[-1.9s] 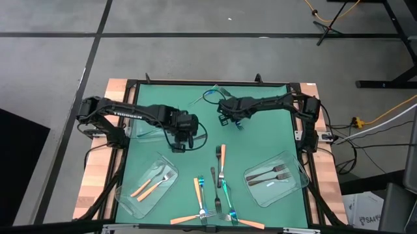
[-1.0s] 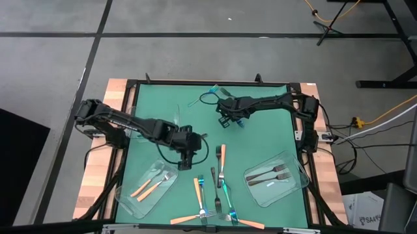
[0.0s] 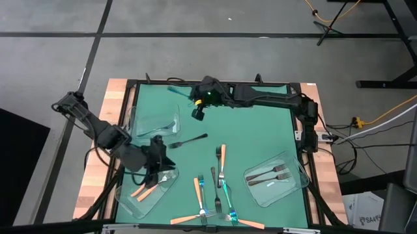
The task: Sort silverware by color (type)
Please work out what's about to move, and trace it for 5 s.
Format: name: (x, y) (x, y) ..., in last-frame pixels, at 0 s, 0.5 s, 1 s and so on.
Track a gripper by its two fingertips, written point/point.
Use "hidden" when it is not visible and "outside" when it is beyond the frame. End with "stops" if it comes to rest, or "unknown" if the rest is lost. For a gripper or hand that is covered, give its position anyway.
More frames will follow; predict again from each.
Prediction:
iridescent blue fork: (184, 96) (167, 106) (162, 117) (160, 121) (161, 122) (162, 124) (164, 125) (163, 125) (159, 129) (157, 134) (158, 135)
robot's left gripper: (175, 166)/(175, 169) (167, 179)/(166, 182) (158, 190)/(157, 193) (157, 191)/(156, 194) (158, 189)/(157, 193) (158, 189)/(157, 192) (158, 189)/(157, 192) (158, 189)/(157, 192) (158, 189)/(157, 192) (159, 188)/(158, 191) (160, 186)/(159, 189)
robot's right gripper: (190, 97)/(190, 97) (169, 107)/(169, 107) (163, 117)/(163, 117) (161, 122)/(161, 122) (162, 124)/(162, 124) (163, 126)/(163, 126) (164, 126)/(164, 126) (163, 125)/(163, 125) (163, 126)/(163, 125) (163, 128)/(163, 123) (163, 124)/(163, 119)

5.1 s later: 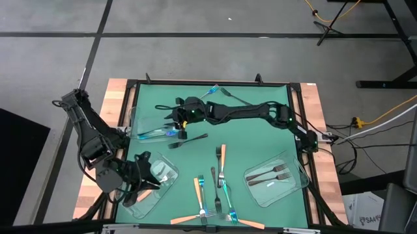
robot's left gripper: (160, 185)/(159, 189) (172, 173)/(171, 176) (183, 157)/(182, 160) (187, 150)/(187, 153) stops
robot's right gripper: (165, 124)/(165, 119) (178, 113)/(179, 107) (208, 111)/(208, 105) (232, 138)/(231, 132) (237, 152)/(235, 147) (233, 162)/(230, 158) (229, 166)/(225, 163) (228, 167)/(224, 165) (227, 166)/(223, 164) (222, 153)/(218, 151) (225, 158)/(221, 157)

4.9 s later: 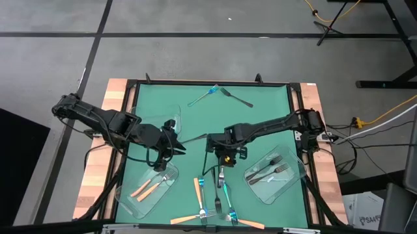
orange-handled fork: (222, 164) (222, 164) (222, 164) (222, 164) (221, 164) (221, 163) (218, 159) hidden (188, 109) (182, 101) (182, 101)
robot's left gripper: (186, 150)/(186, 153) (186, 150)/(185, 153) (185, 151)/(185, 154) (185, 151)/(185, 154) (185, 151)/(185, 154) (185, 151)/(185, 154) (187, 144)/(186, 147) (173, 130)/(173, 133) (162, 114)/(163, 117) (171, 107)/(173, 109) (181, 107)/(183, 108)
robot's right gripper: (224, 156)/(220, 155) (226, 162)/(221, 161) (225, 160)/(221, 159) (225, 159)/(221, 158) (224, 158)/(223, 158) (224, 158)/(223, 158) (222, 152)/(221, 151) (214, 135)/(213, 135) (191, 113)/(191, 112) (183, 106)/(184, 105) (183, 106)/(183, 105)

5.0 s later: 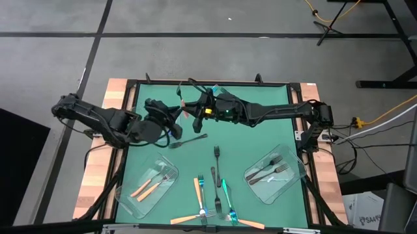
orange-handled fork: (182, 101) (182, 101) (182, 102) (182, 104) (182, 105) (182, 107) (182, 112) (175, 141) (155, 175) (149, 186) (149, 187)
robot's left gripper: (181, 107)/(183, 108) (181, 100)/(183, 102) (183, 100)/(185, 102) (183, 99)/(185, 100) (185, 100)/(185, 101) (185, 101)/(185, 101) (186, 104)/(186, 104) (179, 140)/(179, 140) (163, 172)/(163, 173) (156, 183)/(157, 183) (156, 181)/(156, 181)
robot's right gripper: (183, 106)/(183, 105) (183, 106)/(183, 105) (183, 106)/(183, 105) (182, 110)/(182, 110) (182, 110)/(182, 109) (182, 111)/(182, 109) (185, 115)/(187, 110) (212, 130)/(213, 125) (217, 132)/(217, 127) stops

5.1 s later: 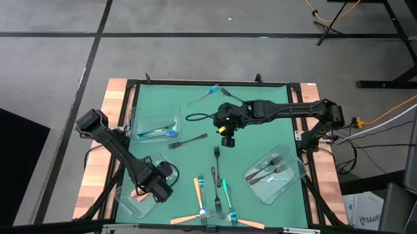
robot's left gripper: (157, 180)/(157, 180) (159, 178)/(159, 179) (159, 177)/(160, 178) (159, 176)/(160, 179) (154, 178)/(155, 180) (156, 173)/(157, 176) (159, 170)/(160, 173) (159, 171)/(160, 173) stops
robot's right gripper: (217, 132)/(217, 127) (217, 132)/(217, 127) (217, 132)/(217, 127) (217, 132)/(217, 127) (217, 134)/(217, 129) (214, 147)/(215, 142) (212, 152)/(215, 148) (218, 153)/(222, 150) (216, 159)/(219, 156) stops

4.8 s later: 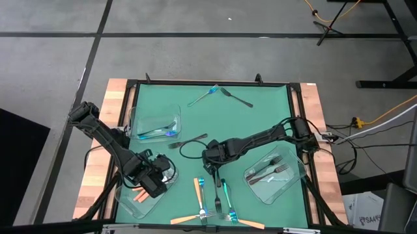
black fork: (218, 167) (218, 166) (217, 161) (216, 155) (209, 145) (191, 136) (180, 140) (179, 146) (180, 152) stops
robot's left gripper: (161, 173)/(162, 175) (161, 173)/(162, 175) (161, 173)/(162, 176) (162, 173)/(163, 176) (168, 169)/(170, 172) (178, 154)/(180, 157) (181, 146)/(183, 148) (179, 153)/(180, 156) (184, 158)/(185, 161) (184, 158)/(185, 161) (189, 154)/(190, 157)
robot's right gripper: (215, 161)/(219, 158) (216, 159)/(217, 157) (215, 155)/(215, 155) (213, 150)/(213, 150) (205, 139)/(205, 139) (184, 134)/(184, 134) (176, 139)/(176, 139) (177, 149)/(177, 149) (178, 153)/(178, 153) (180, 156)/(180, 156) (180, 156)/(180, 156)

